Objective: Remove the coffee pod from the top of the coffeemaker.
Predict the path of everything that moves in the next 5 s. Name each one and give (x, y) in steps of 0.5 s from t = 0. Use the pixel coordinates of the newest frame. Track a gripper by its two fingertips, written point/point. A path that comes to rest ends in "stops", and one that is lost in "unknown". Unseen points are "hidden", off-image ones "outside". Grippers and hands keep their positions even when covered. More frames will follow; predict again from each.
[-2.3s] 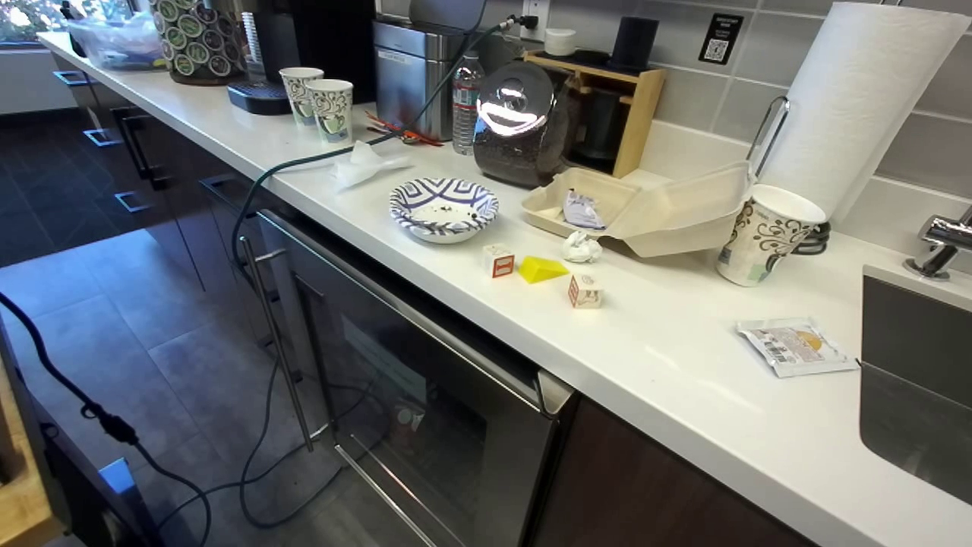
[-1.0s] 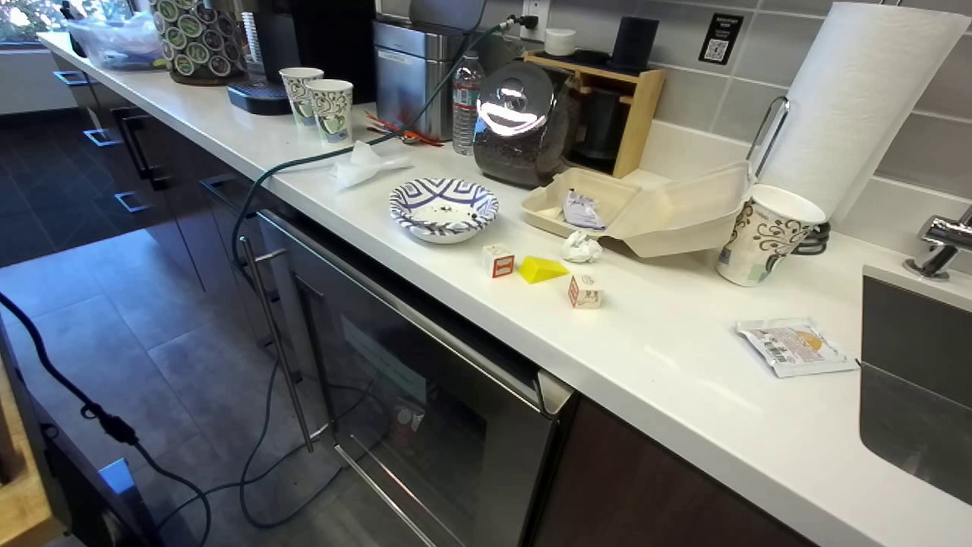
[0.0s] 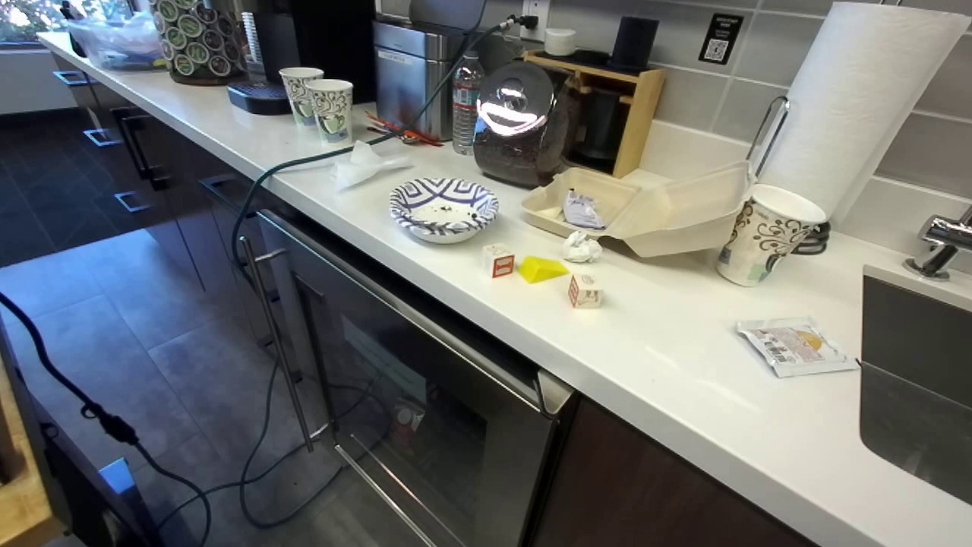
white coffee pod: hidden hidden hidden hidden hidden hidden (364, 62) (344, 65) (337, 75) (353, 95) (374, 114)
black robot gripper: outside outside outside outside outside outside (381, 50)/(357, 44) (363, 55)/(339, 46) (358, 66)/(333, 56) (371, 88)/(347, 77) (391, 108)/(366, 98)

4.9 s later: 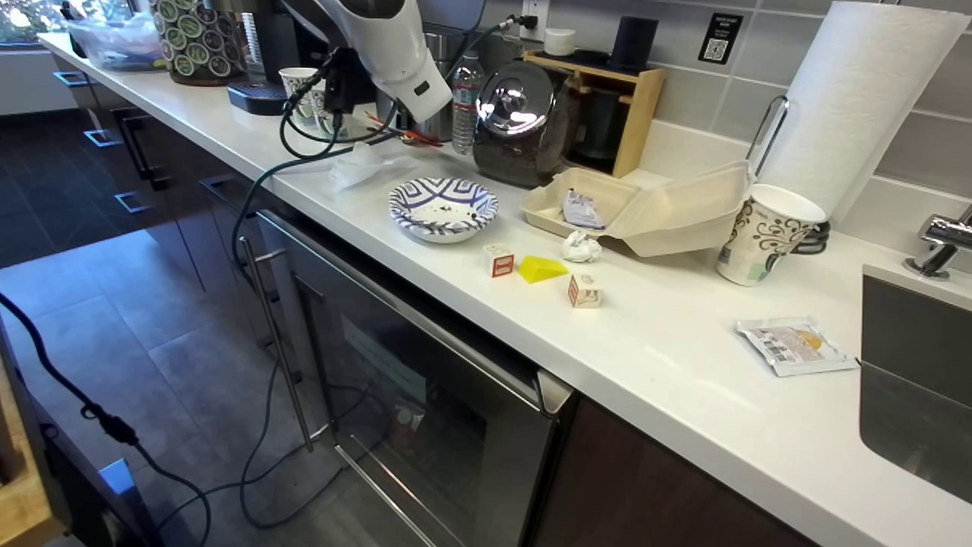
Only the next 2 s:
white coffee pod: (364, 109) (400, 126) (418, 143) (421, 153) (422, 152)
black robot gripper: (381, 103)/(357, 93) (417, 122)/(392, 112) (433, 144)/(409, 132) (430, 159)/(408, 144) (436, 149)/(406, 132)

